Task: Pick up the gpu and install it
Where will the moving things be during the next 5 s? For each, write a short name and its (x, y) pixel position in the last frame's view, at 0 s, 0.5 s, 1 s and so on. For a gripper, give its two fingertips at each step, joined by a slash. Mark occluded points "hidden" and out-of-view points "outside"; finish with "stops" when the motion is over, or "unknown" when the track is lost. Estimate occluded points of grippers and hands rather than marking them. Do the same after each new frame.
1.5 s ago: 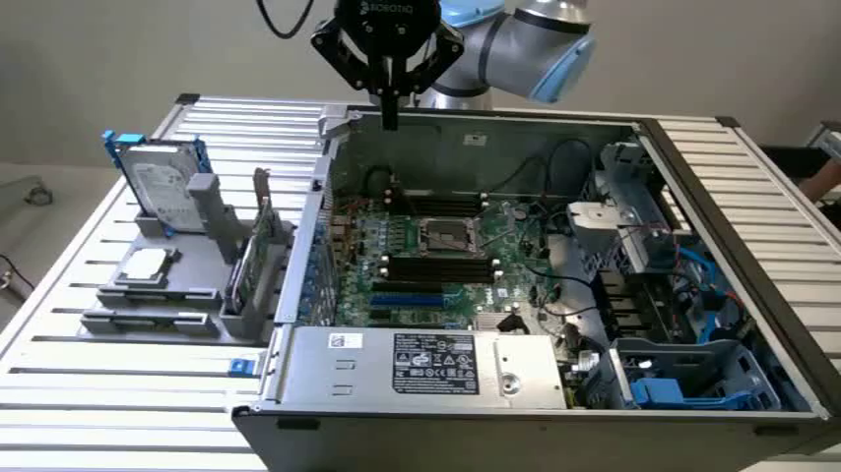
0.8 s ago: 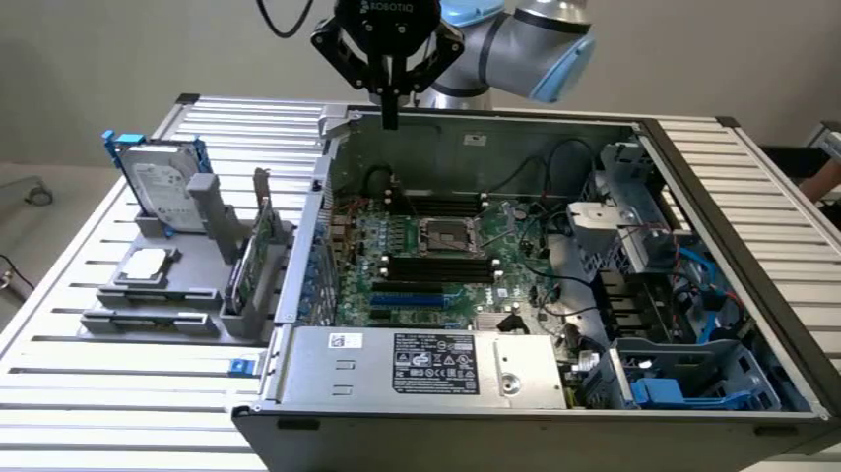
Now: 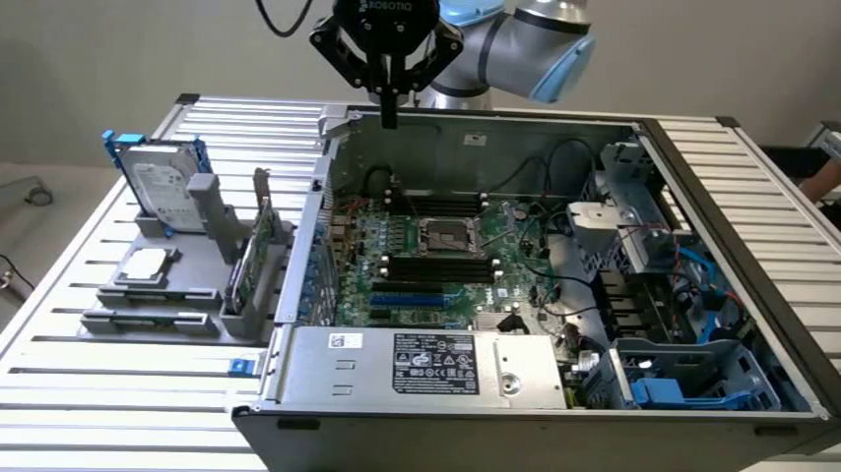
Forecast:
gripper: (390, 123)/(389, 122) (372, 120)/(371, 120) (348, 119)/(347, 119) (325, 120)/(325, 120) (302, 122)/(302, 122) (278, 125)/(278, 125) (255, 129)/(255, 129) (239, 137)/(238, 137) (232, 146)/(231, 146) stops

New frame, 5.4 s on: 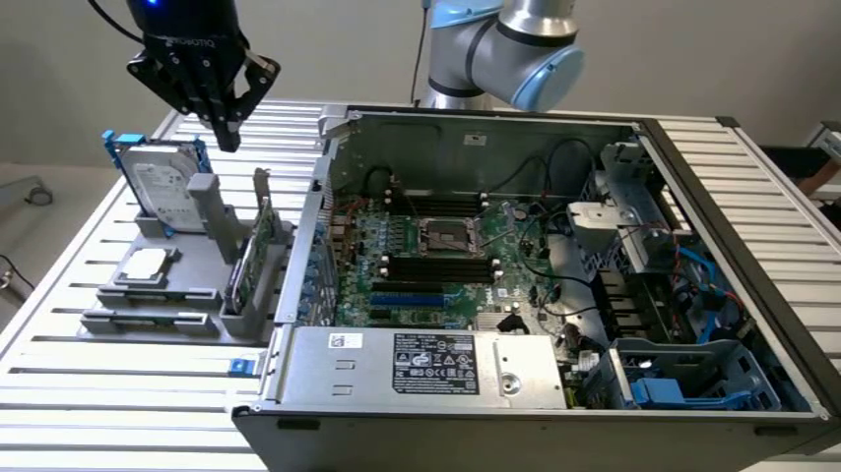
gripper: (231, 146)/(231, 146) (239, 148)/(223, 147) (246, 157)/(213, 154) (240, 176)/(208, 173) (238, 192)/(205, 189) (239, 202)/(206, 199) (241, 208)/(209, 206) (243, 214)/(211, 212) (246, 220)/(214, 218) (248, 224)/(217, 222) (251, 227)/(220, 226)

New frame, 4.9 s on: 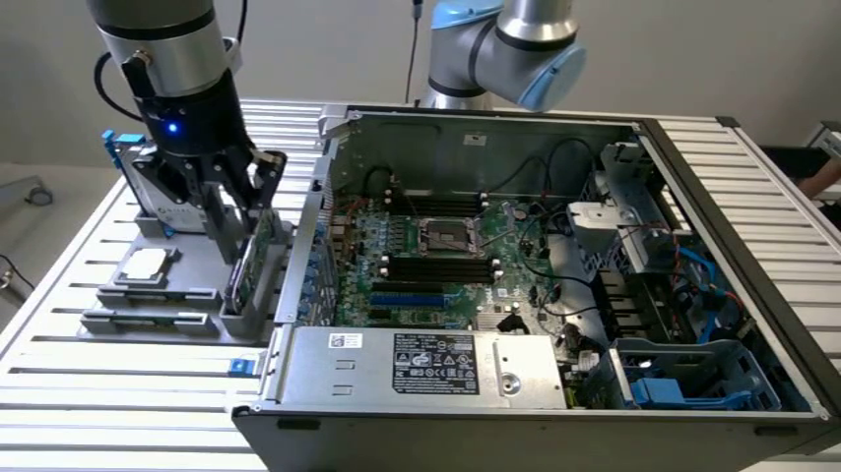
gripper: (250, 227)/(220, 225) (253, 230)/(223, 229) (256, 234)/(226, 233) (258, 238)/(228, 237) (259, 242)/(230, 241) (259, 247)/(230, 246) (259, 249)/(231, 248) (261, 253)/(233, 252) (261, 254)/(233, 253) (259, 254)/(236, 253) (255, 254)/(240, 253)

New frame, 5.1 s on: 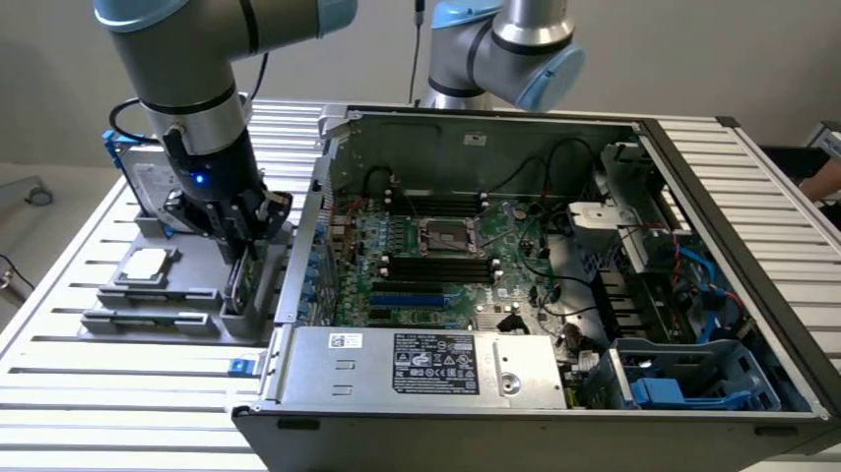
graphics card: (251, 256) (251, 256) (248, 251) (244, 244) (239, 233) (234, 221) (231, 208) (232, 194) (238, 180) (250, 166) (265, 156)
gripper: (255, 254)/(240, 254) (255, 254)/(240, 253) (253, 250)/(239, 249) (249, 238)/(234, 237) (244, 225)/(229, 224) (239, 210)/(224, 209) (235, 195)/(219, 194) (235, 178)/(218, 178) (244, 163)/(226, 162) (257, 148)/(238, 147) (270, 131)/(251, 130)

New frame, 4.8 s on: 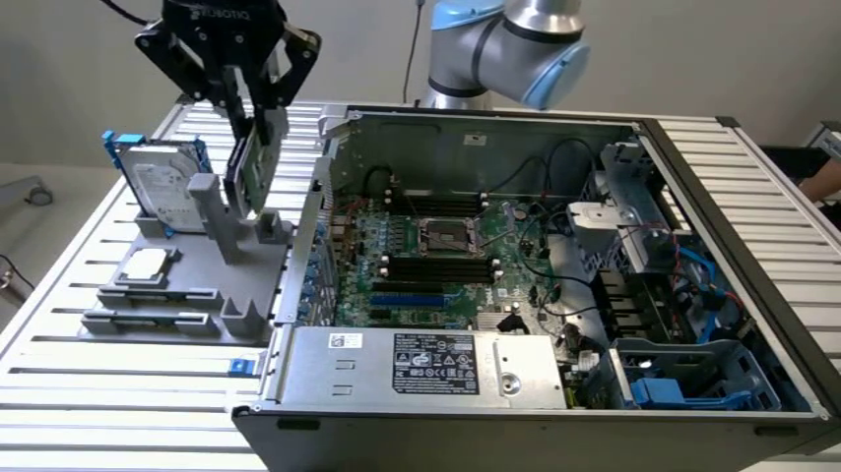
graphics card: (258, 157) (277, 153) (296, 148) (317, 146) (341, 148) (369, 149) (398, 152) (426, 155) (452, 159) (469, 163) (472, 168)
gripper: (264, 139)/(245, 138) (280, 124)/(260, 123) (303, 121)/(282, 120) (328, 123)/(308, 122) (354, 125)/(334, 124) (381, 127)/(361, 125) (407, 129)/(388, 127) (434, 131)/(414, 130) (460, 135)/(440, 134) (483, 143)/(463, 141) (484, 150)/(465, 149)

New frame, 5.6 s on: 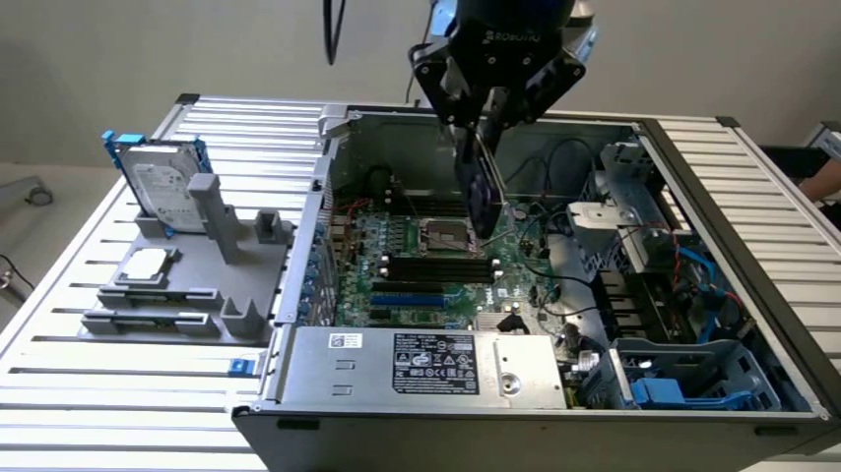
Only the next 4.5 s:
graphics card: (476, 174) (475, 177) (474, 180) (473, 183) (472, 186) (471, 187) (470, 189) stops
gripper: (482, 155)/(464, 155) (479, 159)/(462, 161) (478, 163)/(461, 166) (476, 166)/(460, 170) (477, 170)/(462, 175) (478, 173)/(464, 179) (479, 176)/(466, 183) (479, 178)/(468, 186) (479, 181)/(470, 190) (479, 183)/(471, 193)

